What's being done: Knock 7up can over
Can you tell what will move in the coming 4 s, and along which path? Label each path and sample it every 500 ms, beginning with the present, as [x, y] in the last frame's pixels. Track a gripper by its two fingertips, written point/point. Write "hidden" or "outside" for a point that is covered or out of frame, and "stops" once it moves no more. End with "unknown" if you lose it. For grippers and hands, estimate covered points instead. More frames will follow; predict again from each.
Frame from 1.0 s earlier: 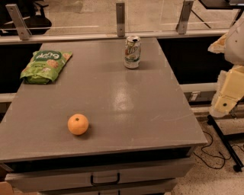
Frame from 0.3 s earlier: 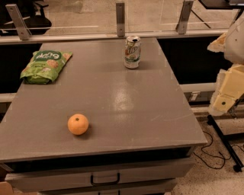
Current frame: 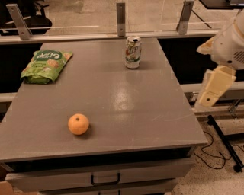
7up soda can: [133, 53] [133, 53] [133, 53] [133, 53] [133, 53] [126, 56] [109, 70] [106, 72] [105, 72]
robot gripper: [199, 108]/[197, 50] [177, 93]/[181, 47] [157, 77]/[166, 40] [144, 70]/[153, 40] [135, 67]/[143, 42] [126, 64]/[129, 39] [118, 60]/[114, 34] [126, 57]/[123, 29] [143, 50]/[150, 20]

